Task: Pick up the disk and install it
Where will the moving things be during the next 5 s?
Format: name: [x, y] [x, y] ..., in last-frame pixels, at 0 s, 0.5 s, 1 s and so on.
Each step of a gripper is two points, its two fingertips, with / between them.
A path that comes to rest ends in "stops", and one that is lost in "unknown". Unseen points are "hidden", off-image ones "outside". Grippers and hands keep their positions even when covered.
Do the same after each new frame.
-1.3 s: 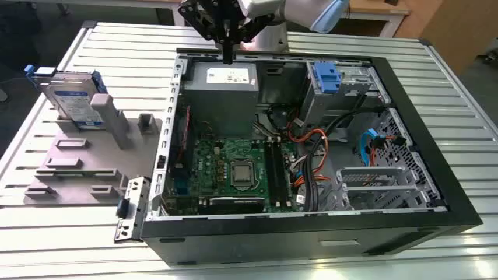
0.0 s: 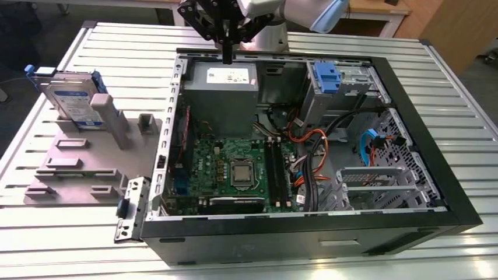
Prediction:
gripper: [230, 67]/[230, 67] [227, 67]/[227, 67] [226, 67]/[226, 66] [226, 67]/[226, 67] [224, 66]/[224, 66] [221, 66]/[220, 66] [217, 66]/[217, 66] [213, 66]/[213, 66] [209, 66]/[208, 66] [204, 66]/[204, 66] [199, 66]/[199, 66]

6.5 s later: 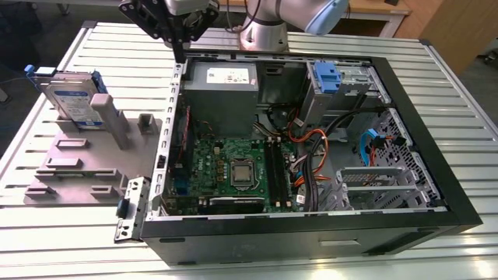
gripper: [186, 66]/[186, 66] [183, 66]/[182, 66] [182, 66]/[181, 66] [181, 66]/[181, 66] [179, 66]/[179, 66] [177, 66]/[176, 66] [176, 66]/[176, 66] [175, 66]/[175, 66] [175, 66]/[174, 66] [173, 66]/[173, 66] [171, 66]/[170, 66]

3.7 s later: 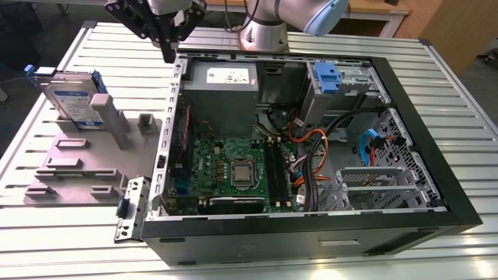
gripper: [175, 66]/[174, 66] [174, 66]/[174, 66] [172, 66]/[172, 66] [169, 66]/[169, 66] [165, 67]/[164, 67] [160, 67]/[160, 67] [156, 67]/[155, 67] [151, 68]/[151, 68] [147, 68]/[147, 68] [144, 68]/[143, 68] [139, 69]/[139, 69]

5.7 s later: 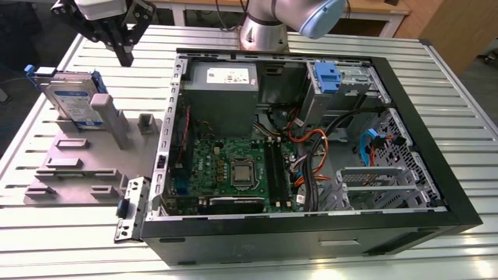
gripper: [133, 70]/[133, 70] [130, 70]/[129, 70] [126, 70]/[126, 70] [122, 71]/[122, 71] [118, 71]/[118, 71] [114, 72]/[114, 72] [110, 72]/[110, 72] [106, 72]/[105, 72] [101, 73]/[101, 73] [97, 73]/[97, 73] [93, 74]/[92, 74]

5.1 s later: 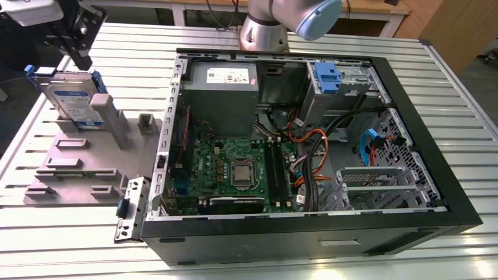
gripper: [92, 74]/[91, 74] [88, 74]/[88, 74] [84, 75]/[84, 75] [81, 74]/[80, 74] [78, 74]/[77, 74] [77, 73]/[77, 73] [77, 73]/[77, 73] [78, 73]/[77, 73] [78, 72]/[78, 72] [74, 72]/[74, 72] [71, 73]/[70, 73]

